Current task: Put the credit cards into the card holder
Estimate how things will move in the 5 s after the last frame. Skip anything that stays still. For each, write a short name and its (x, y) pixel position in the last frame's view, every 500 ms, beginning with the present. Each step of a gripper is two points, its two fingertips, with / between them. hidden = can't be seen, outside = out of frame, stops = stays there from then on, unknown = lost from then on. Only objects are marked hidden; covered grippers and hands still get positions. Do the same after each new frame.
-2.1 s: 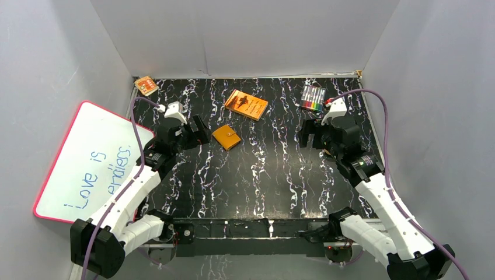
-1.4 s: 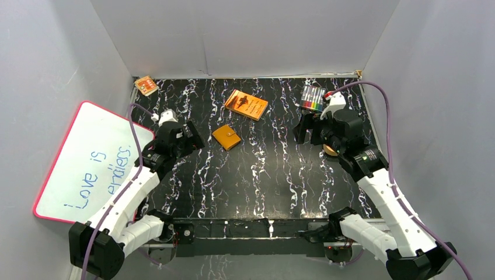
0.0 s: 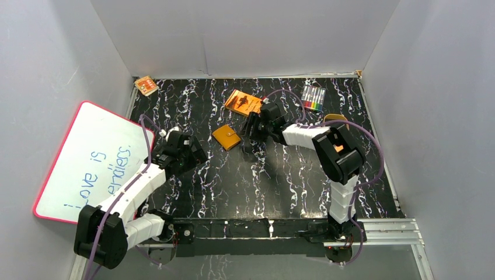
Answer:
orange leather card holder: (227, 137) (227, 137) (225, 137) (229, 145) (237, 159) (244, 172) stops
robot's left gripper: (186, 168)/(206, 158) (187, 170)/(207, 159) (188, 169)/(207, 159) (190, 169)/(209, 159) (203, 174)/(220, 164) (215, 176)/(231, 166) (213, 165)/(231, 156) (221, 171)/(237, 165) (224, 175)/(239, 169) (228, 173)/(241, 167) (232, 170)/(240, 167)
robot's right gripper: (240, 134)/(250, 137) (236, 136)/(244, 139) (236, 142)/(237, 142) (247, 155)/(247, 155) (258, 171)/(265, 172) (257, 168)/(261, 168) (252, 174)/(256, 174) (255, 177)/(260, 177) (253, 166)/(258, 167) (246, 165)/(250, 165) (248, 164)/(255, 165)

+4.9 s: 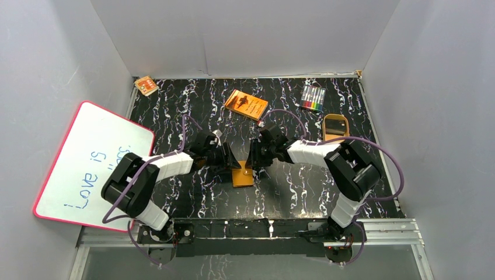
robot's left gripper: (231, 171)/(240, 167) (235, 169)/(240, 167) (235, 169)/(239, 167) (236, 170)/(240, 168) (235, 173)/(239, 170) (234, 173)/(237, 171) (241, 170)/(245, 167) stops
robot's right gripper: (246, 165)/(253, 165) (250, 169)/(258, 168) (242, 173)/(252, 170) (246, 171)/(253, 169) (251, 170)/(252, 169) stops

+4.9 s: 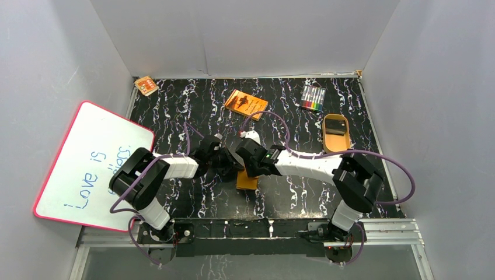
orange leather card holder: (247, 176) (247, 177) (246, 178) (246, 178) (246, 179) (245, 178) (243, 178) (239, 177) stops
robot's left gripper: (242, 168)/(243, 168) (242, 168)/(243, 168) (242, 168)/(243, 168) (241, 169)/(242, 168) (240, 170)/(241, 169) (227, 177)/(242, 169) (227, 179)/(243, 171) (229, 175)/(245, 168) (230, 175)/(238, 171) (230, 175)/(231, 175) (228, 177)/(230, 176)
robot's right gripper: (251, 172)/(251, 172) (262, 176)/(270, 175) (246, 177)/(262, 175) (256, 179)/(265, 178) (264, 177)/(264, 177) (259, 174)/(259, 174) (253, 174)/(253, 174) (250, 173)/(250, 173) (251, 174)/(251, 174) (257, 172)/(257, 172) (264, 175)/(274, 174)

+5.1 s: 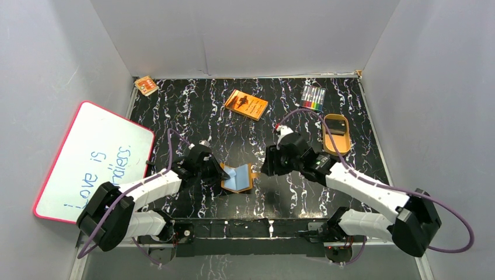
robot's left gripper: (228, 178)/(229, 177) (228, 177)/(229, 176) (223, 178)/(231, 173) (223, 176)/(229, 173) (229, 176)/(230, 176) (228, 170)/(230, 169) (223, 168)/(224, 168) (223, 169)/(225, 169) (223, 177)/(224, 177) stops
robot's right gripper: (261, 170)/(271, 168) (240, 176)/(245, 175) (242, 180)/(246, 180) (243, 180)/(246, 180) (249, 180)/(252, 180) (242, 169)/(252, 170) (224, 167)/(238, 167) (229, 172)/(241, 171) (249, 177)/(258, 177) (249, 173)/(258, 173) (241, 178)/(248, 177)

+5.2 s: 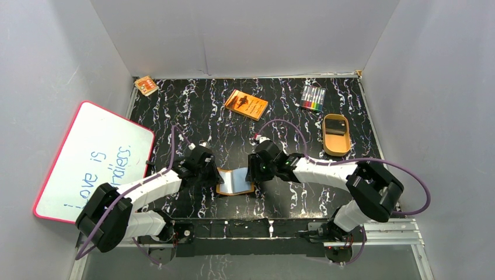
robot's left gripper: (220, 182)/(223, 181) (209, 174)/(226, 168) (229, 163)/(238, 158) (225, 178)/(229, 177) (225, 180)/(227, 179) (227, 179)/(229, 178) (226, 180)/(234, 176) (223, 181)/(235, 176) (227, 179)/(237, 174) (231, 178)/(232, 177) (231, 178)/(232, 178)

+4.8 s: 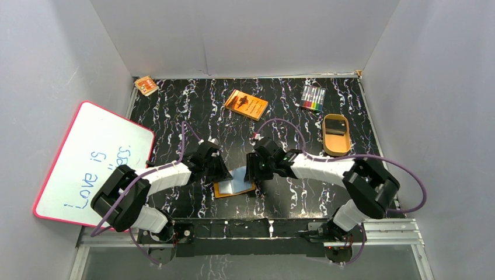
robot's left gripper: (231, 178)/(232, 178) (231, 178)/(232, 178) (231, 178)/(232, 178) (230, 178)/(232, 178) (226, 181)/(229, 180) (221, 180)/(228, 178) (214, 177)/(224, 173) (214, 179)/(222, 175) (220, 180)/(227, 177) (224, 174)/(233, 170) (220, 169)/(233, 164)
robot's right gripper: (245, 180)/(255, 179) (241, 167)/(243, 167) (245, 169)/(245, 169) (244, 174)/(244, 174) (239, 178)/(240, 178) (236, 179)/(237, 179) (226, 181)/(227, 181) (224, 186)/(225, 186) (233, 187)/(235, 187) (237, 185)/(242, 185) (237, 178)/(244, 178)

